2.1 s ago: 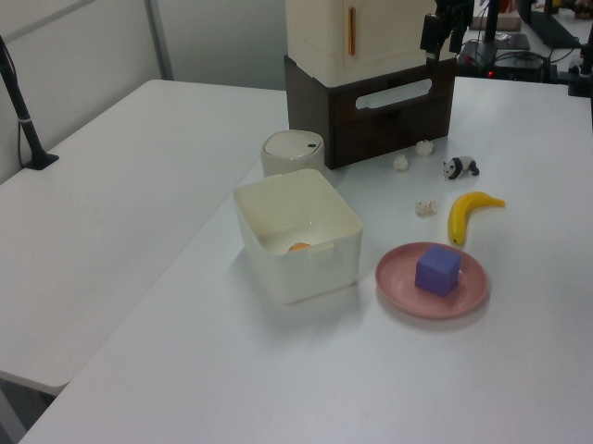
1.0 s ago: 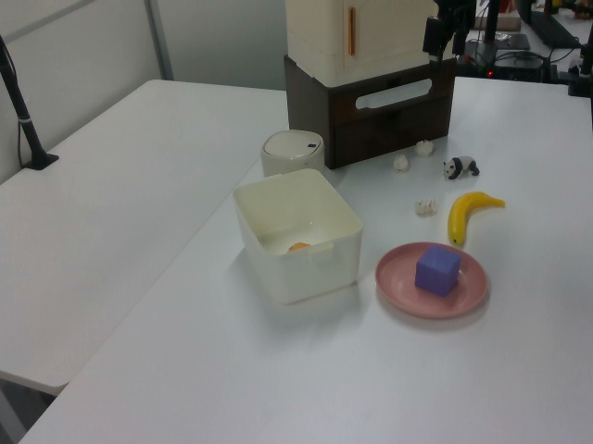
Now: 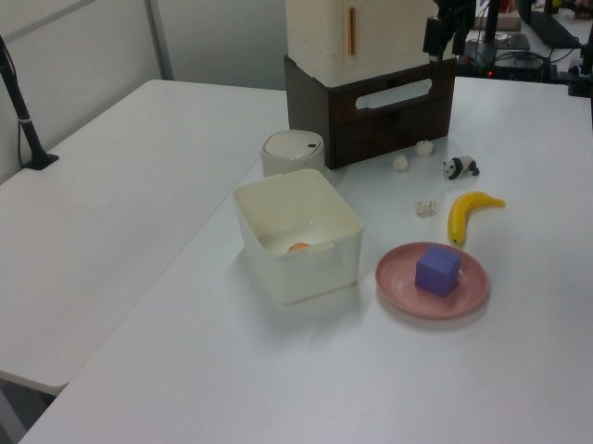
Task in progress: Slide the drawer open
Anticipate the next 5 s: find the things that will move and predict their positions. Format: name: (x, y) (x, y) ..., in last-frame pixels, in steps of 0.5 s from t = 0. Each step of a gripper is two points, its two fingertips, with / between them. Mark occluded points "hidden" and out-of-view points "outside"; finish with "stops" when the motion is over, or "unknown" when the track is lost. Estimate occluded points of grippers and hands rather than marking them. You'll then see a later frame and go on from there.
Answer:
gripper: (456, 52)/(434, 69) (454, 52)/(438, 69) (450, 62)/(443, 83) (428, 82)/(424, 107) (414, 84)/(410, 110) (407, 93)/(404, 119) (407, 88)/(403, 114) (408, 93)/(404, 120) (406, 99)/(400, 125) (409, 101)/(401, 125) (412, 105)/(405, 129)

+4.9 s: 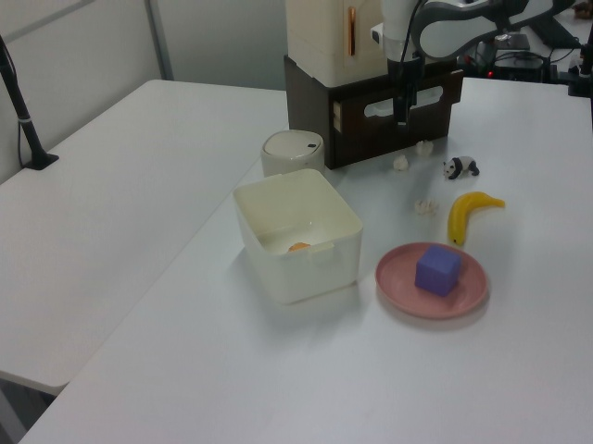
gripper: (412, 103)/(404, 127) (409, 104)/(413, 127) (408, 103)/(416, 126) (413, 101)/(420, 124) (413, 108)/(421, 130) (412, 110)/(425, 131) (415, 110)/(430, 130) (415, 111)/(431, 130) (418, 113)/(434, 132) (419, 114)/(436, 133) (424, 85)/(437, 104)

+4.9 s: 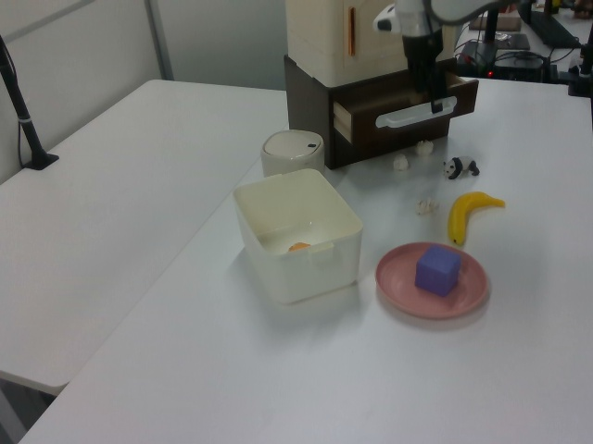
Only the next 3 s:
gripper: (422, 90)/(436, 108) (441, 55)/(440, 69) (453, 40)/(437, 49) (469, 21)/(445, 23) (466, 20)/(442, 22) (458, 24)/(442, 30) (457, 28)/(443, 35)

